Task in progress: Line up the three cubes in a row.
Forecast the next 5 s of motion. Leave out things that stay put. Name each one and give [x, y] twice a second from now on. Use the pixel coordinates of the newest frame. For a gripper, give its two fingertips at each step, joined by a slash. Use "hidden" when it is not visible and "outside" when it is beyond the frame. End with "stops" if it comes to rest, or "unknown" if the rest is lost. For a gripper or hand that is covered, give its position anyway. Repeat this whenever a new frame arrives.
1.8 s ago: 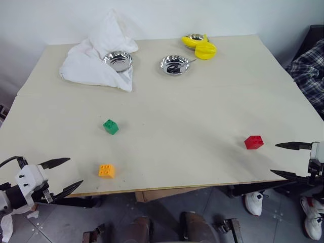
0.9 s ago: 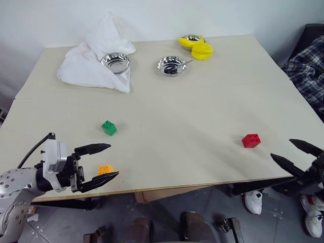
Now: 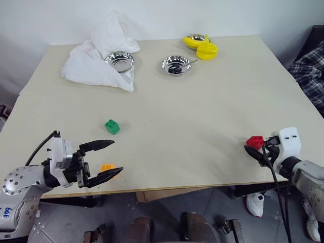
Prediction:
red toy cube: [255, 143] [236, 135] [204, 139] [198, 140] [197, 141] [199, 141] [201, 142] [203, 142] [204, 142] stops
green toy cube: [112, 127] [109, 128] [106, 129] [104, 129] [105, 129] [107, 128] [110, 127] [111, 127] [112, 126] [146, 121] [170, 136]
orange toy cube: [108, 171] [106, 172] [103, 174] [102, 174] [102, 174] [104, 173] [106, 172] [107, 171] [108, 171] [112, 168] [111, 169]
left gripper: [115, 142]/[124, 168] [114, 146]/[122, 173] [114, 147]/[121, 174] [112, 148]/[120, 174] [109, 146]/[119, 171] [63, 163]/[80, 179] [58, 142]/[78, 153] [89, 120]/[105, 131] [107, 124]/[118, 131] [145, 118]/[149, 128] [170, 132]/[172, 142]
right gripper: [259, 141]/[244, 146] [237, 131]/[229, 139] [203, 133]/[202, 145] [197, 134]/[196, 146] [197, 129]/[200, 148] [212, 134]/[215, 159] [219, 136]/[221, 163] [212, 135]/[214, 163] [210, 134]/[211, 162] [227, 137]/[226, 164] [238, 144]/[235, 172]

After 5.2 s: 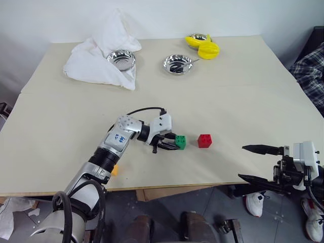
green toy cube: [180, 142] [172, 141] [172, 142] [168, 142] [168, 142] [172, 142] stops
orange toy cube: [110, 169] [110, 169] [110, 169] [107, 170] [106, 171] [110, 169] [111, 166] [112, 163] [125, 151] [140, 144] [146, 141]
left gripper: [180, 137]/[181, 148] [171, 136]/[173, 147] [170, 138]/[172, 154] [154, 121]/[153, 144] [74, 152]/[86, 174] [73, 175]/[87, 197] [96, 161]/[105, 180] [110, 158]/[116, 171] [128, 145]/[133, 157] [144, 139]/[147, 150] [151, 134]/[152, 149]
right gripper: [242, 147]/[238, 175] [240, 144]/[235, 172] [236, 143]/[232, 170] [231, 140]/[229, 167] [217, 135]/[219, 162] [213, 135]/[217, 163] [214, 142]/[220, 172] [213, 148]/[219, 181] [217, 147]/[221, 181] [220, 147]/[222, 180] [222, 148]/[223, 180]

